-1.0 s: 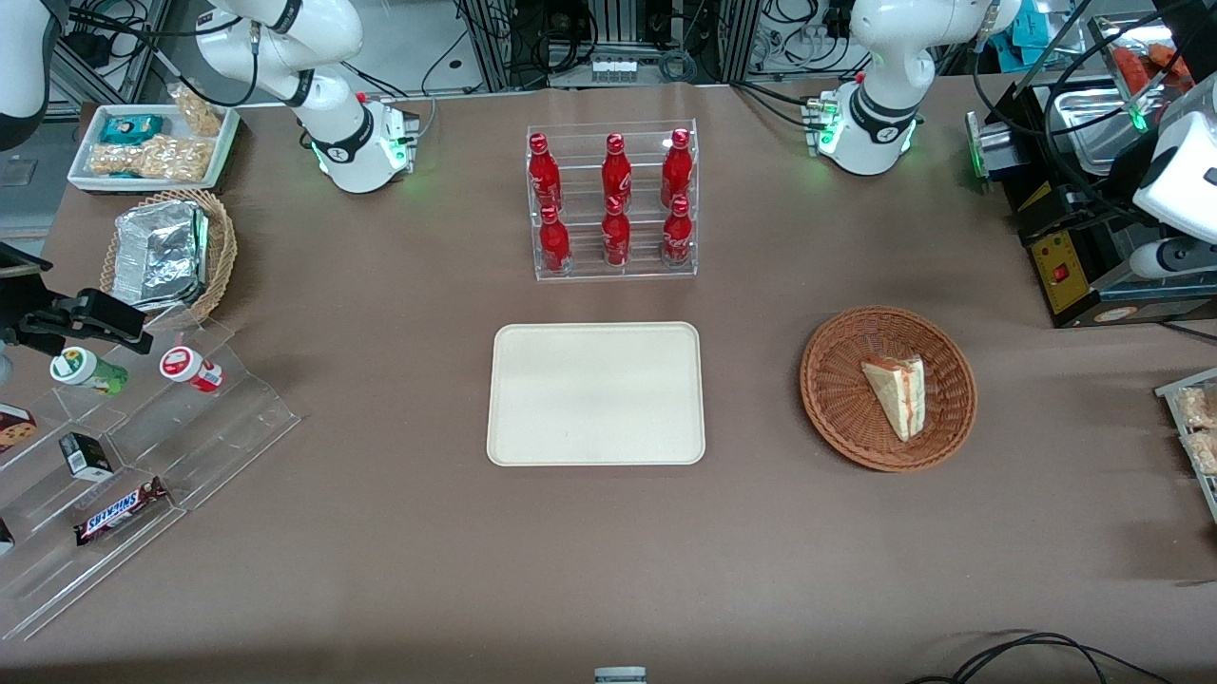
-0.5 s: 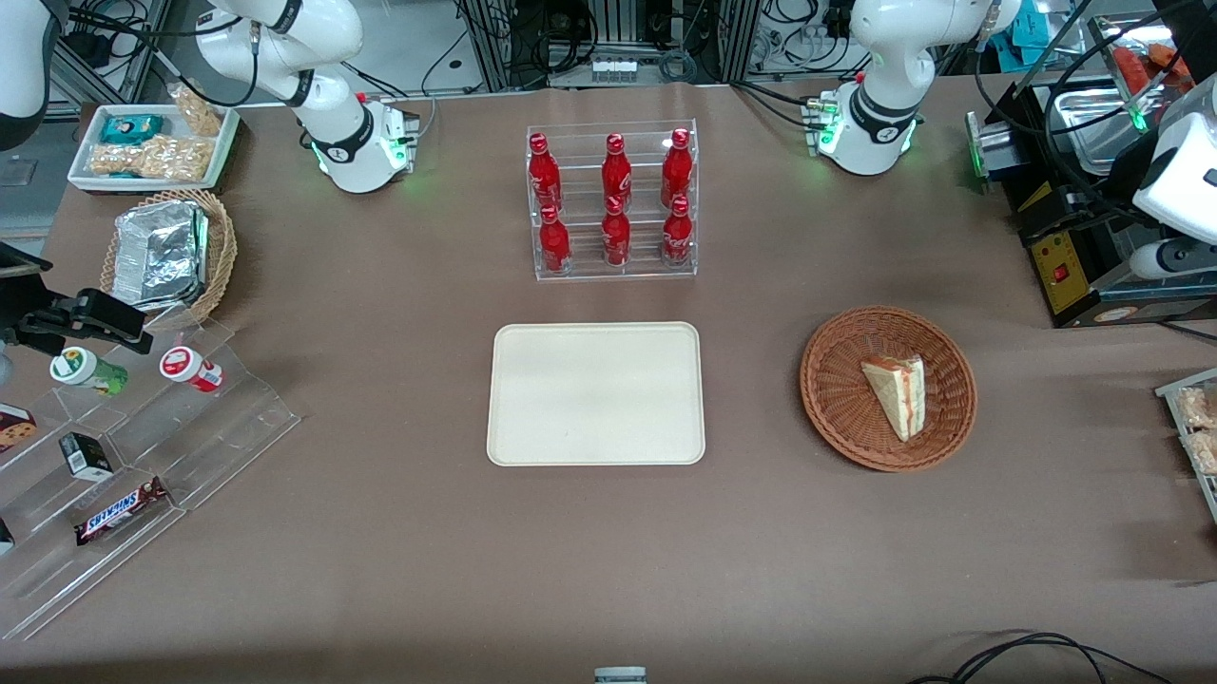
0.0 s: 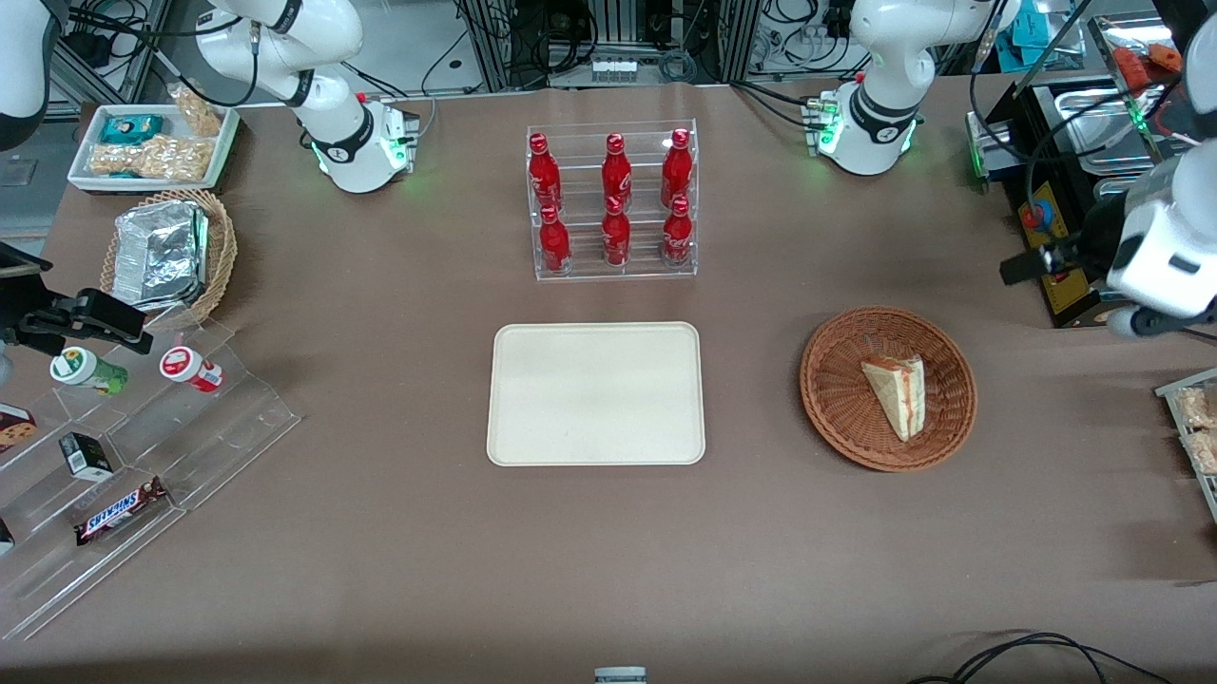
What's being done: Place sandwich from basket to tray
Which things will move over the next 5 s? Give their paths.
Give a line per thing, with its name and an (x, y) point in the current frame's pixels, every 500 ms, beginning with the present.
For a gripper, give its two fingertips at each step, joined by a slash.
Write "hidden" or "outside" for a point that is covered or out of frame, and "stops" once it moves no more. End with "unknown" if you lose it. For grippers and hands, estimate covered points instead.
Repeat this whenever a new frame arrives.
wedge sandwich: (898, 393) (898, 393) (898, 393) (898, 393) (899, 395) (902, 397) (905, 402) (839, 397) (701, 388) (613, 400) (595, 397)
gripper: (1009, 275)/(1082, 252) (976, 337)/(1038, 311) (925, 377)/(976, 350) (895, 383)/(940, 358) (889, 377)/(932, 353) (888, 376)/(918, 358) (904, 380)/(911, 375) (845, 370)/(851, 367) (691, 341)/(698, 341) (613, 370)/(619, 369) (594, 368)/(608, 366)

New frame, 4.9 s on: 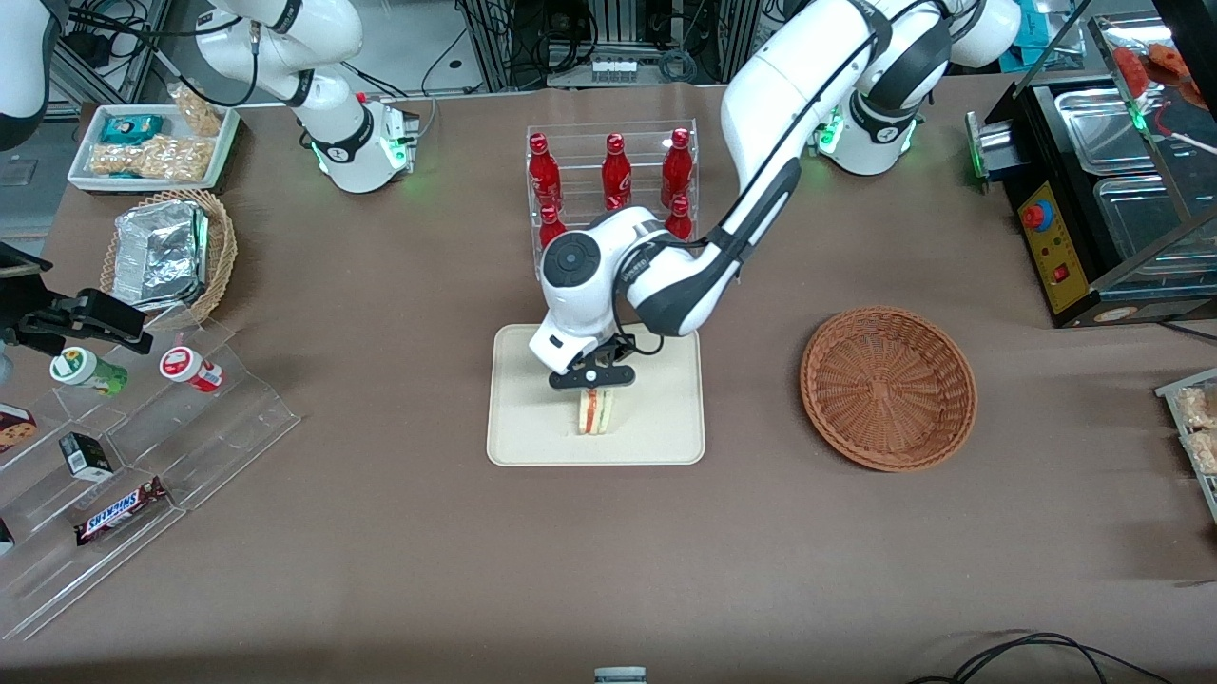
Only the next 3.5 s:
gripper: (596, 368)/(605, 367) (579, 375)/(622, 366) (614, 365)/(671, 345) (811, 307)/(879, 288) (991, 294)/(1061, 268) (1006, 263)/(1081, 241) (1007, 238)/(1082, 216) (1013, 233)/(1091, 217)

